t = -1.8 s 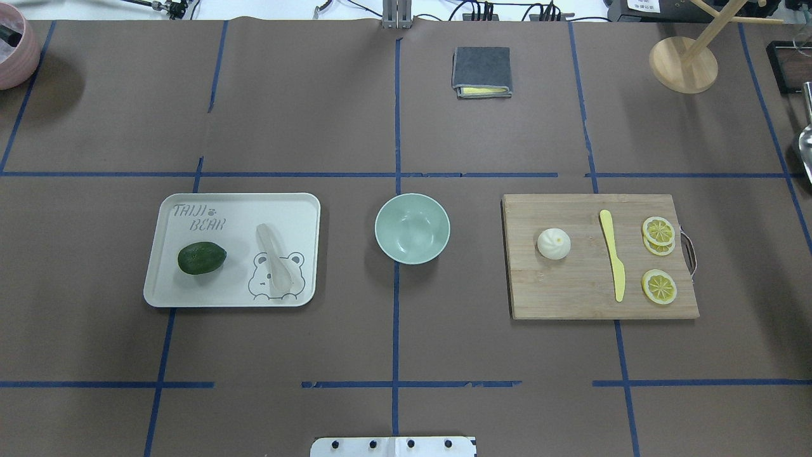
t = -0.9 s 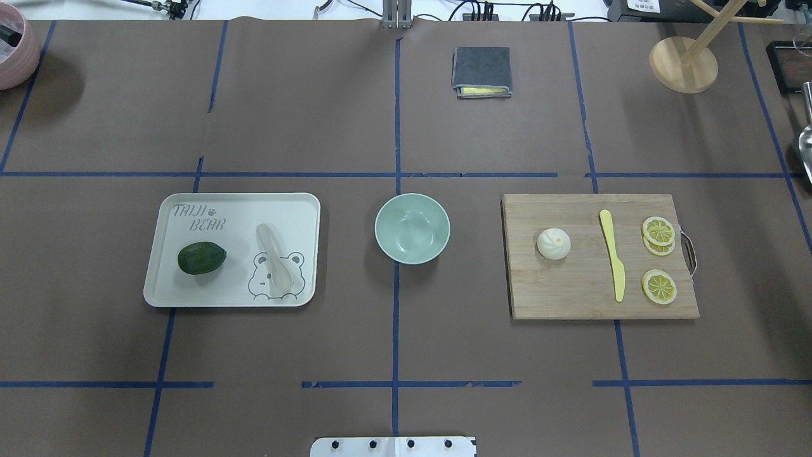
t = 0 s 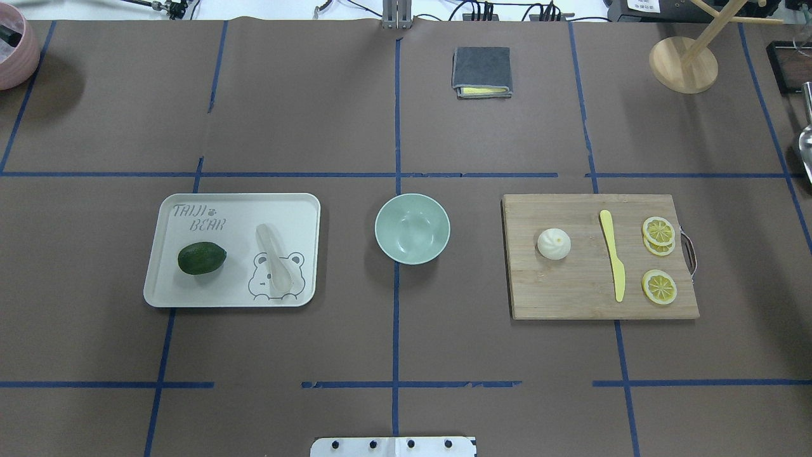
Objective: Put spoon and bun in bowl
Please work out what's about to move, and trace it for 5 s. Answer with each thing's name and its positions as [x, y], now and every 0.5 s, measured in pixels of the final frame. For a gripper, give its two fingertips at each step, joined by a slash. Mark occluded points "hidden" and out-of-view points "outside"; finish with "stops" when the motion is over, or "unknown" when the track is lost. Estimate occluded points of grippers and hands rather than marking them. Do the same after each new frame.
white soup spoon: [274, 260] [274, 260] [274, 260] [274, 260] [274, 260] [274, 260] [274, 260] [282, 256] [334, 233] [393, 213] [410, 209]
robot's left gripper: outside [70, 197]/[109, 192] [216, 234]/[260, 219] [247, 246]/[293, 232] [249, 250]/[290, 238] [251, 257]/[288, 247] [259, 257]/[283, 251] [275, 252]/[283, 250] [329, 226]/[337, 224] [400, 198]/[409, 196] [408, 206]/[416, 205]
robot's right gripper: outside outside outside outside outside outside outside outside outside [811, 182]/outside [761, 187]/[795, 188]

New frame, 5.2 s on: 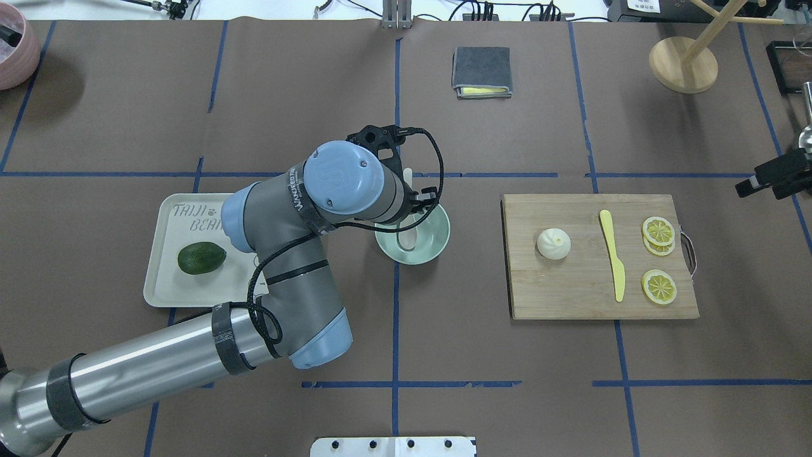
white steamed bun: [553, 244] [553, 244] [553, 244] [553, 244] [552, 244] [547, 244] [505, 229] [424, 216] [406, 224] [411, 241] [412, 244]
robot's left gripper: [403, 211]/[417, 208] [363, 209]/[402, 204] [308, 201]/[348, 201] [300, 205]/[340, 205] [300, 206]/[340, 206] [299, 206]/[339, 206] [290, 199]/[330, 198] [253, 191]/[296, 192] [240, 192]/[290, 193] stops
robot's right gripper: [740, 191]/[774, 193] [660, 202]/[699, 203] [563, 215]/[604, 220] [537, 235]/[579, 237] [535, 244]/[575, 246] [543, 245]/[557, 246] [518, 234]/[522, 235] [424, 216]/[427, 217] [402, 223]/[405, 224] [394, 230]/[413, 235] [390, 217]/[437, 230]

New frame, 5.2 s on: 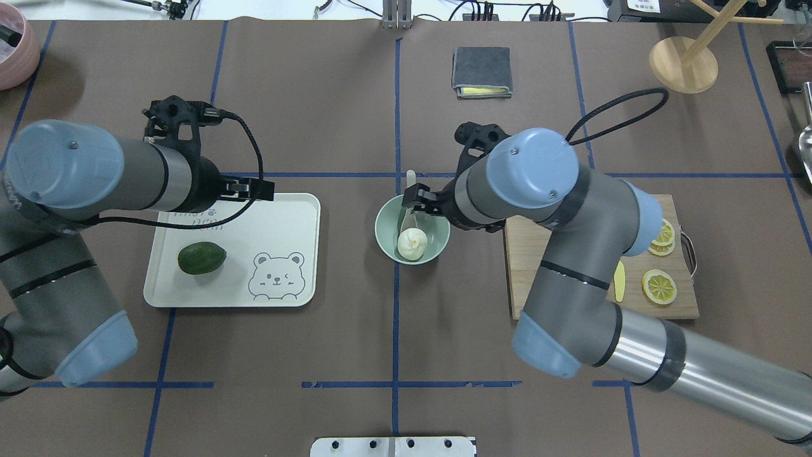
robot's left gripper: [220, 189]/[270, 192] [133, 148]/[182, 164] outside/[37, 143] outside outside outside outside outside outside outside outside
robot's right gripper: [414, 209]/[462, 223] [523, 176]/[571, 186] [637, 163]/[686, 166] [739, 162]/[788, 161] outside outside outside outside outside outside outside

